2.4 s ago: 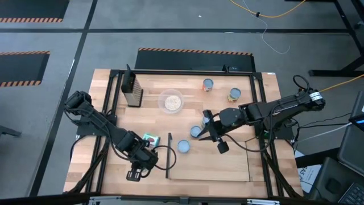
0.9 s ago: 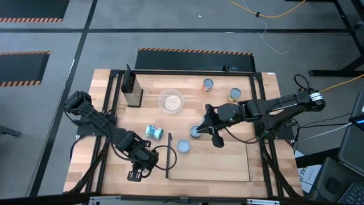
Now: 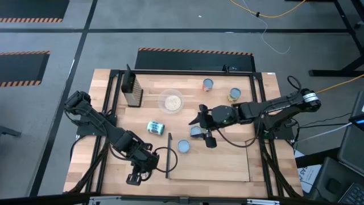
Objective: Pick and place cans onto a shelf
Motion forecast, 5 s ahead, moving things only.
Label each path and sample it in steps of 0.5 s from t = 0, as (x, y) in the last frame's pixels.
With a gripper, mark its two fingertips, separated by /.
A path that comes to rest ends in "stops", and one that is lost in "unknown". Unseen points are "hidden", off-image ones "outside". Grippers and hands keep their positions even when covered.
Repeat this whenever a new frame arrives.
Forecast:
teal labelled can: (155, 128) hidden hidden (153, 134) stops
blue labelled can: hidden hidden (182, 163) (191, 157) (192, 156) (191, 157) (191, 158) (191, 160) (190, 163) stops
robot's left gripper: (146, 172)/(146, 172) (159, 175)/(159, 175) (175, 164)/(175, 164) (184, 159)/(184, 159) (185, 158)/(185, 158) (185, 158)/(185, 158) (185, 158)/(185, 158) (184, 160)/(184, 160) (183, 165)/(183, 165) (186, 165)/(186, 165) (184, 168)/(184, 168)
robot's right gripper: (191, 137)/(189, 126) (193, 145)/(188, 134) (196, 152)/(188, 142) (199, 154)/(191, 145) (201, 158)/(194, 150) (200, 157)/(195, 151) (201, 157)/(195, 151) (203, 158)/(197, 153) (204, 161)/(198, 155) (218, 164)/(211, 159) (230, 157)/(224, 151)

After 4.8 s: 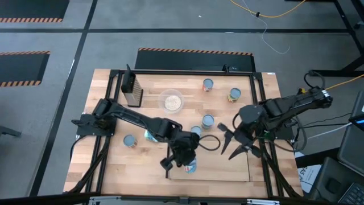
robot's left gripper: (186, 166)/(186, 166) (184, 166)/(184, 167) (183, 167)/(183, 167) (183, 167)/(183, 167) (184, 166)/(182, 168) (185, 166)/(183, 168) (188, 159)/(186, 161) (165, 142)/(164, 145) (144, 145)/(144, 147) (129, 146)/(129, 148) (131, 145)/(131, 147)

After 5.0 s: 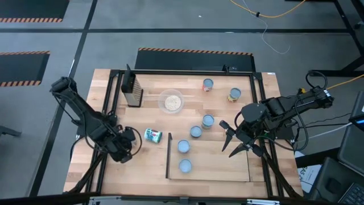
red and white labelled can: hidden hidden hidden hidden hidden (154, 171) (168, 167) (193, 159) (209, 152) (206, 148) (202, 147)
robot's left gripper: (131, 146)/(131, 147) (130, 141)/(132, 145) (131, 141)/(133, 145) (131, 142)/(132, 145) (135, 151)/(135, 151) (140, 167)/(140, 167) (157, 172)/(157, 172) (185, 163)/(185, 163) (211, 152)/(210, 152) (206, 150)/(206, 150) (200, 151)/(200, 151)
robot's right gripper: (229, 157)/(222, 152) (229, 157)/(222, 152) (229, 157)/(222, 152) (229, 157)/(222, 152) (229, 157)/(222, 152) (227, 156)/(220, 151) (216, 151)/(211, 144) (222, 150)/(216, 143) (240, 143)/(234, 136) (241, 143)/(236, 137) (237, 145)/(232, 139)

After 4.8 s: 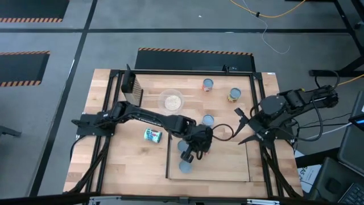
red and white labelled can: (202, 147) hidden hidden hidden (201, 147) (201, 147) (201, 148) (200, 148) (200, 152) (201, 161) (201, 166)
robot's left gripper: (201, 150)/(201, 150) (199, 150)/(199, 151) (200, 149)/(199, 152) (201, 152)/(200, 155) (192, 141)/(190, 144) (168, 141)/(167, 145) (163, 146)/(162, 150) stops
robot's right gripper: (238, 145)/(233, 138) (236, 146)/(231, 139) (236, 146)/(231, 139) (229, 149)/(224, 143) (218, 153)/(214, 147) (208, 155)/(204, 149) (206, 156)/(202, 151) (204, 153)/(202, 149) (203, 158)/(202, 158) (203, 168)/(203, 168) (203, 171)/(203, 171)

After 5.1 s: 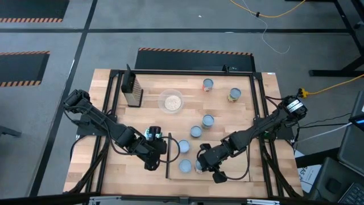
teal labelled can: (153, 135) (153, 135) (153, 135) (153, 135) (153, 135) (153, 135) (153, 135) (153, 135) (154, 134) (157, 132) (164, 130)
robot's left gripper: (165, 147)/(165, 151) (165, 147)/(165, 151) (160, 145)/(160, 148) (145, 130)/(145, 134) (135, 128)/(136, 131) (134, 126)/(136, 130) (140, 129)/(143, 133) (140, 132)/(142, 137) (143, 134)/(145, 138) (149, 131)/(151, 136) (155, 128)/(157, 132)
robot's right gripper: (203, 172)/(202, 170) (203, 173)/(203, 171) (205, 175)/(204, 173) (203, 162)/(202, 160) (200, 150)/(199, 148) (198, 145)/(197, 142) (196, 138)/(195, 136) (196, 134)/(195, 132) (196, 134)/(195, 132) (196, 134)/(195, 132) (193, 131)/(192, 129)

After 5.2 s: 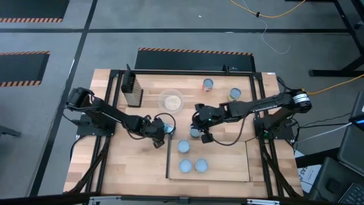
teal labelled can: (167, 129) (172, 130) (173, 130) (173, 130) (172, 130) (173, 130) (178, 127) (196, 122) (216, 126) (233, 130) (235, 130)
robot's left gripper: (159, 131)/(161, 134) (166, 131)/(168, 135) stops
robot's right gripper: (191, 128)/(191, 126) (189, 125)/(188, 120) (186, 129)/(184, 123) (181, 130)/(180, 124) (180, 129)/(179, 127) (180, 128)/(180, 127) (185, 123)/(185, 122) (202, 117)/(202, 117) (232, 121)/(232, 121) (243, 127)/(243, 127) (244, 127)/(244, 126)

